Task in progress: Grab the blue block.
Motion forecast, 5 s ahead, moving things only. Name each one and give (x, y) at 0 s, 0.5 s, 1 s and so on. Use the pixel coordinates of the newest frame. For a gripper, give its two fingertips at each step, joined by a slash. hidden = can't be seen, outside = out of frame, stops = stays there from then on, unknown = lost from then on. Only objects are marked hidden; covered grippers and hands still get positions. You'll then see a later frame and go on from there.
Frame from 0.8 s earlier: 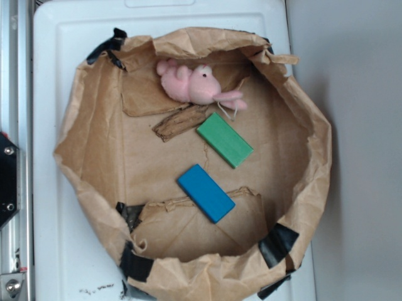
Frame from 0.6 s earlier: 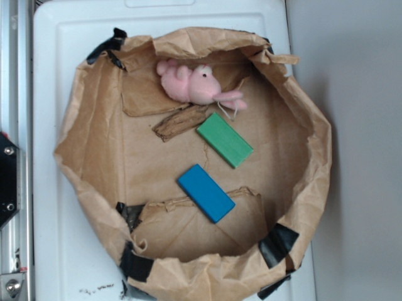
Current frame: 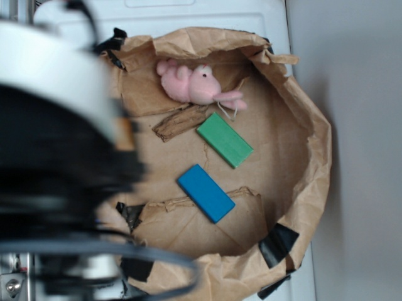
black robot gripper: (85, 210)/(91, 129) (174, 205)/(196, 123) (240, 196)/(267, 122) (237, 187)/(265, 116) (234, 179)/(263, 109) (232, 176)/(267, 108) (214, 186)/(249, 121) (215, 191)/(251, 129) (196, 201)/(233, 142) (188, 208)/(223, 154) (184, 214)/(217, 161)

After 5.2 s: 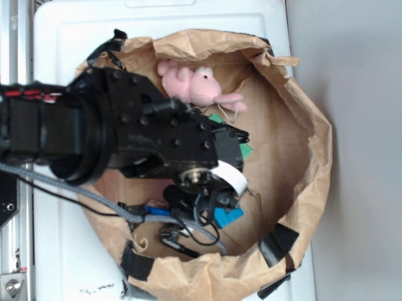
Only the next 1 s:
blue rectangular block: (217, 198) (220, 206) (224, 215)
black robot gripper: (182, 216)/(214, 163) (191, 222)/(223, 175) (199, 227)/(231, 186)

